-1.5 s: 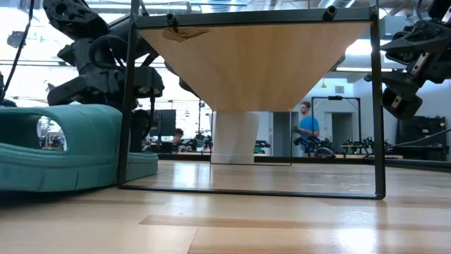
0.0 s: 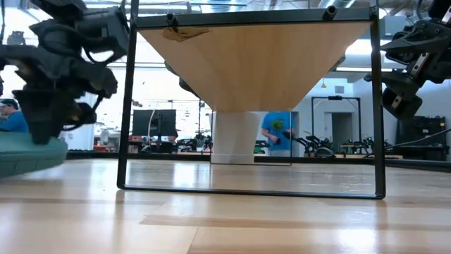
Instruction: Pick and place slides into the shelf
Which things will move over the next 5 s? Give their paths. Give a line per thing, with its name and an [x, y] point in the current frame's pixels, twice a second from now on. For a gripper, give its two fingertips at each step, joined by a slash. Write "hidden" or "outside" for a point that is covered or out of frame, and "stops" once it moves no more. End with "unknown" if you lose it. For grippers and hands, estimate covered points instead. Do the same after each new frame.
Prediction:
teal slide sandal: [16, 152] [30, 107] [45, 61] [59, 16] hidden hidden hidden [175, 2] [190, 2] [190, 1] [204, 1]
robot's left gripper: [39, 145]/[39, 145] [52, 103]/[52, 103] [50, 67]/[50, 66] [63, 42]/[63, 41] outside outside outside [158, 11]/[158, 11] outside outside [154, 4]/[154, 4]

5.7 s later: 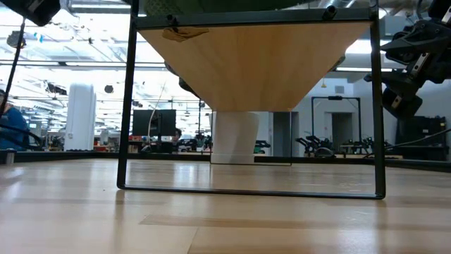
teal slide sandal: [225, 1] [236, 1] [245, 1] [252, 1] [255, 1] [256, 1] [257, 2] [257, 2] [258, 2] [261, 5] [260, 5]
robot's left gripper: [148, 8]/[148, 8] [149, 10]/[149, 10] [153, 15]/[153, 15] [156, 20]/[156, 20] [154, 24]/[154, 24] [153, 25]/[153, 24] [153, 23]/[157, 20] [152, 22]/[155, 18] [150, 23]/[153, 19] [144, 27]/[148, 24] [140, 28]/[144, 24]

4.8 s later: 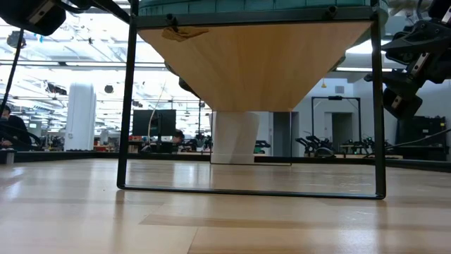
robot's left gripper: [140, 29]/[144, 25] [138, 31]/[141, 27] [131, 42]/[144, 29] [129, 45]/[153, 21] outside outside outside outside [73, 21]/[46, 3] [74, 27]/[48, 9] [73, 26]/[46, 9]
robot's right gripper: [381, 52]/[370, 74] [381, 52]/[370, 74] [381, 52]/[370, 74] [381, 52]/[370, 74] [381, 52]/[370, 74] [381, 52]/[370, 74] [381, 51]/[370, 73] outside/[423, 17] outside outside/[450, 22] outside/[450, 22]

